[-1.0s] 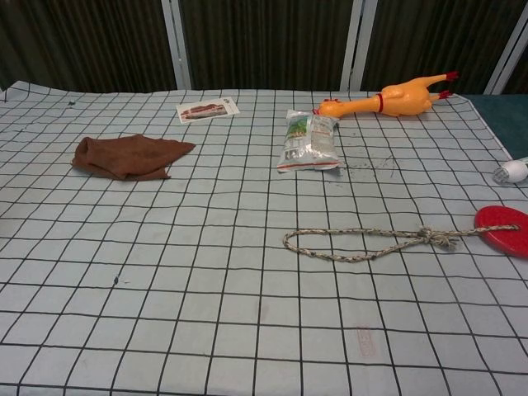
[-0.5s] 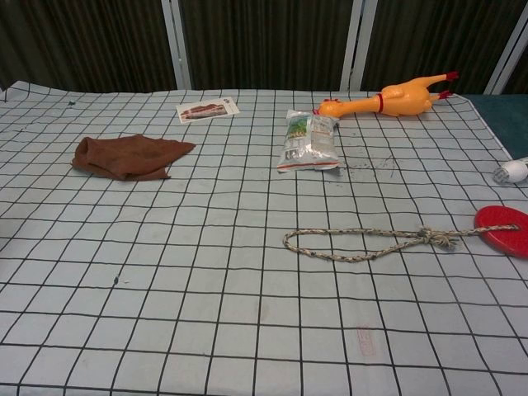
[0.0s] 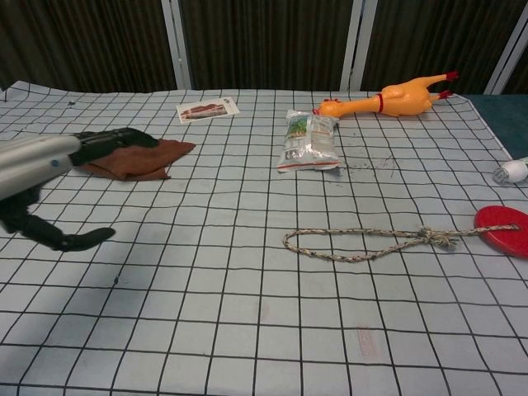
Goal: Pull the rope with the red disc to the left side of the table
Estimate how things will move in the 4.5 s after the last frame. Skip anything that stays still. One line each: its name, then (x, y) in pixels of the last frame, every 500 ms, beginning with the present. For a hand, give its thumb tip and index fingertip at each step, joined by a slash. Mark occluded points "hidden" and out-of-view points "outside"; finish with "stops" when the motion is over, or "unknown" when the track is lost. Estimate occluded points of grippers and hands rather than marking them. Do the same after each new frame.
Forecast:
red disc with rope: (446, 237) (446, 237) (445, 237) (444, 238) (418, 244) (365, 237) (203, 223) (35, 225) (31, 226) (31, 218)
robot hand: (114, 232)/(158, 144) (249, 260)/(300, 197) (269, 277)/(317, 226) (262, 276)/(295, 250) (250, 262)/(255, 256) (195, 227)/(198, 222) (100, 177)/(104, 172) outside outside outside

